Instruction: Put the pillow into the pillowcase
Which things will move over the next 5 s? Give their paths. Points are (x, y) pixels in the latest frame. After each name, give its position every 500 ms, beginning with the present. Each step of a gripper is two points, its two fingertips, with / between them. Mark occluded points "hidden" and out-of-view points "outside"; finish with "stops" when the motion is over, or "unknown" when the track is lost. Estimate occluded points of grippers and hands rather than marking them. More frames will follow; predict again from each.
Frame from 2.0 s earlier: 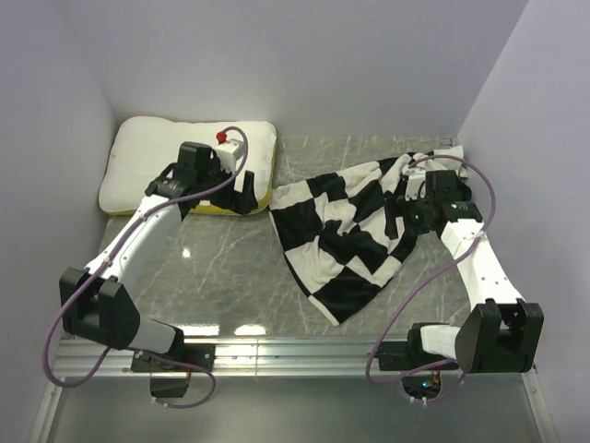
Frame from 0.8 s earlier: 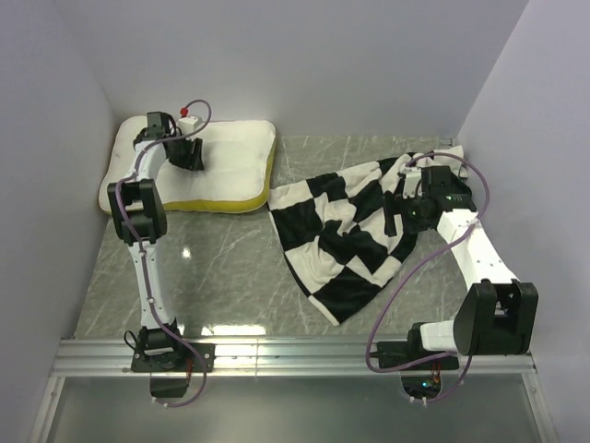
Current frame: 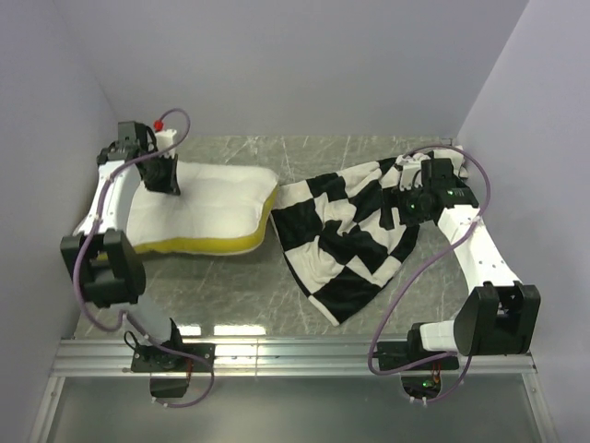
white pillow with yellow edge: (180, 209) (219, 258) (218, 258) (214, 253) (212, 252) (212, 255) (219, 249) (245, 255) (269, 251) (282, 235) (290, 224)
black and white checkered pillowcase: (360, 224) (360, 224) (360, 224) (362, 224) (363, 224) (363, 224) (366, 223) (374, 220) (377, 220) stops
robot's left gripper: (180, 192)/(180, 192) (211, 225)/(234, 237) (239, 226)/(249, 249) (246, 242)/(246, 242) (234, 246)/(234, 246) (233, 248)/(233, 249) (234, 246)/(234, 247) (268, 241)/(268, 242) (307, 243)/(307, 243) (314, 221)/(314, 221) (308, 202)/(311, 226)
robot's right gripper: (381, 224)/(406, 218) (375, 226)/(401, 219) (371, 228)/(397, 221) (362, 228)/(385, 221) (344, 218)/(359, 213) (339, 219)/(352, 215) (350, 219)/(350, 219) (369, 187)/(369, 187) (368, 194)/(368, 194) (362, 203)/(362, 203) (387, 232)/(400, 233)

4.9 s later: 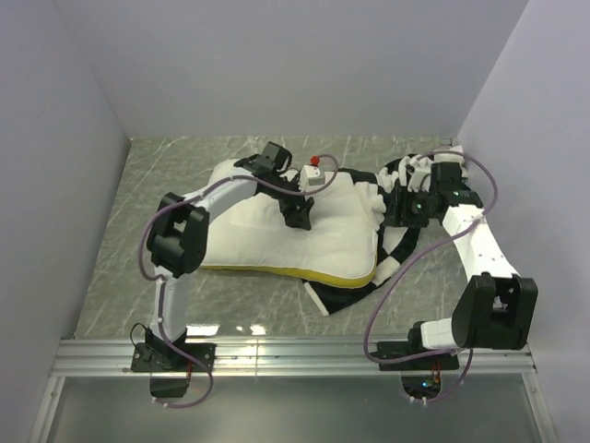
white pillow with yellow edge: (290, 224) (290, 224) (289, 222) (280, 207) (279, 203) (295, 206) (294, 201) (267, 213) (273, 236) (281, 246) (280, 246)
black and white checkered pillowcase: (381, 222) (381, 222) (381, 222) (382, 219) (382, 218) (388, 212) (389, 205) (378, 211) (378, 221) (384, 225) (384, 225)
robot's left gripper: (307, 209)/(312, 229) (335, 243)/(332, 274) (338, 258)/(338, 258) (323, 238)/(323, 239) (324, 235)/(324, 235) (352, 227)/(352, 227) (353, 220)/(354, 220) (305, 205)/(305, 205) (355, 222)/(356, 222) (320, 216)/(332, 227) (264, 189)/(280, 201)
robot's right gripper: (383, 223)/(397, 223) (392, 241)/(404, 245) (393, 241)/(407, 245) (372, 240)/(386, 243) (366, 239)/(367, 239) (367, 235)/(367, 235) (355, 240)/(355, 240) (298, 217)/(298, 217) (332, 232)/(332, 232) (359, 237)/(373, 235) (341, 136)/(361, 131)

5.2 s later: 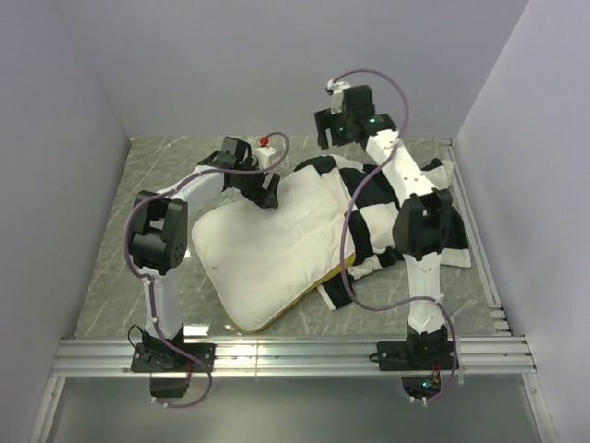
white pillow with yellow edge: (279, 246) (281, 247) (290, 273) (290, 280) (290, 279) (285, 271) (279, 263) (274, 259) (274, 257) (269, 245) (260, 226)
black and white checkered pillowcase: (384, 225) (388, 228) (394, 250) (395, 256) (393, 255) (379, 237) (364, 226) (354, 225) (350, 218) (347, 213) (340, 203)
robot's left gripper: (262, 194)/(278, 206) (276, 207)/(276, 207) (290, 239)/(290, 239) (290, 239)/(290, 239) (290, 237)/(290, 237) (287, 220)/(287, 220) (252, 214)/(253, 216) (251, 193)/(267, 217) (310, 272)/(323, 302) (304, 260)/(304, 260) (281, 212)/(281, 212)
robot's right gripper: (318, 143)/(340, 136) (313, 178)/(315, 177) (329, 195)/(343, 190) (318, 194)/(334, 187) (316, 202)/(316, 202) (264, 187)/(264, 187) (244, 185)/(255, 184) (313, 196)/(331, 187) (340, 248)/(351, 242) (328, 235)/(328, 235) (274, 201)/(274, 201)

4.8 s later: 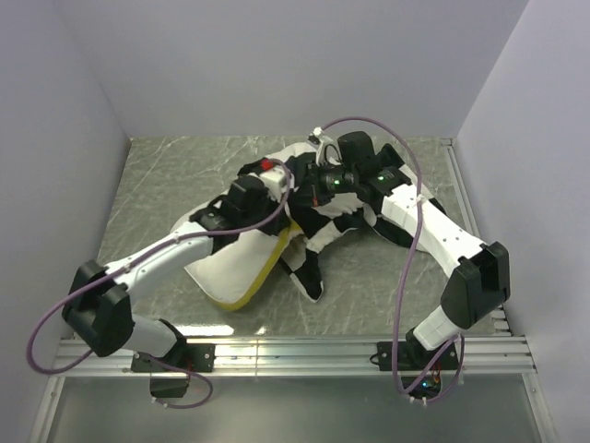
white pillow with yellow edge: (261, 226) (258, 226) (269, 226) (269, 225) (277, 206) (279, 197) (277, 189) (285, 208) (286, 216) (284, 218) (287, 222)
black and white checkered pillowcase: (340, 203) (338, 203) (337, 197) (335, 194) (337, 188) (340, 185) (342, 182) (340, 190) (340, 192) (340, 192) (347, 192)
robot's left gripper: (290, 222)/(290, 222) (287, 220)/(287, 220) (285, 217)/(302, 225) (274, 262)/(291, 287) (289, 234)/(290, 234) (291, 218)/(291, 219) (287, 203)/(287, 203) (306, 239)/(306, 239) (282, 213)/(298, 222) (197, 207)/(217, 207) (219, 221)/(220, 220)
robot's right gripper: (289, 203)/(289, 203) (269, 195)/(269, 195) (333, 180)/(348, 184) (351, 238)/(368, 244) (330, 248)/(346, 250) (305, 242)/(324, 247) (286, 244)/(286, 244) (293, 267)/(297, 269) (326, 190)/(340, 188) (271, 192)/(291, 180) (244, 205)/(270, 197)

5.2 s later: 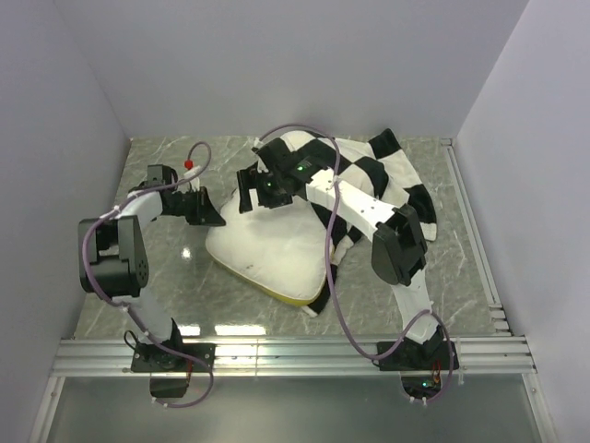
white pillow with yellow edge: (289, 223) (307, 229) (317, 231) (328, 234) (336, 239) (331, 232) (322, 200) (314, 215) (313, 218) (313, 219) (307, 226)
black and white checkered pillowcase: (349, 192) (358, 192) (353, 192) (348, 193) (345, 196) (320, 205) (293, 198) (288, 188) (286, 187) (283, 187) (281, 193)
robot's left gripper: (226, 223)/(226, 223) (254, 233)/(254, 233) (249, 226)/(255, 231) (226, 191)/(240, 197) (271, 206)/(271, 206) (263, 243)/(263, 244) (254, 251)/(254, 251) (233, 218)/(244, 229) (273, 202)/(281, 213) (304, 221)/(304, 221) (288, 261)/(288, 261)
robot's right gripper: (241, 210)/(268, 206) (238, 214)/(265, 216) (257, 225)/(257, 225) (283, 225)/(283, 225) (294, 232)/(294, 232) (298, 219)/(298, 219) (301, 202)/(301, 202) (269, 228)/(282, 226) (322, 228)/(332, 229) (319, 242)/(324, 243) (334, 217)/(342, 220)

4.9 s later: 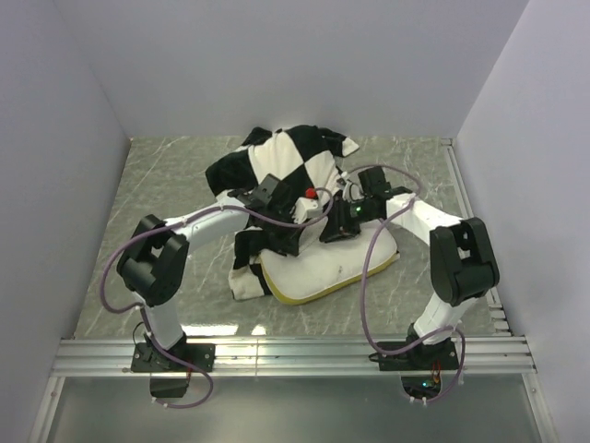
white pillow with yellow edge: (309, 226) (302, 225) (291, 224) (293, 224) (292, 224) (289, 226) (292, 219) (290, 213) (290, 204) (292, 205) (274, 208)
black and white checkered pillowcase: (279, 192) (286, 195) (304, 196) (314, 194) (309, 195) (309, 195) (309, 196) (311, 197) (312, 195) (315, 199) (301, 205)
robot's left gripper: (298, 255)/(298, 255) (283, 255)/(283, 255) (261, 213)/(269, 219) (278, 216)/(290, 241) (271, 248)/(283, 271) (285, 265)/(298, 293) (293, 266)/(294, 266) (295, 252)/(295, 253) (298, 238)/(299, 238) (290, 204)/(290, 204) (247, 249)/(247, 249)
robot's right gripper: (321, 238)/(325, 240) (348, 216)/(359, 219) (315, 257)/(316, 257) (357, 204)/(364, 206) (359, 226)/(369, 229) (349, 251)/(364, 260) (336, 253)/(350, 259) (321, 255)/(333, 261) (317, 254)/(317, 254) (315, 265)/(315, 265) (343, 193)/(349, 192)

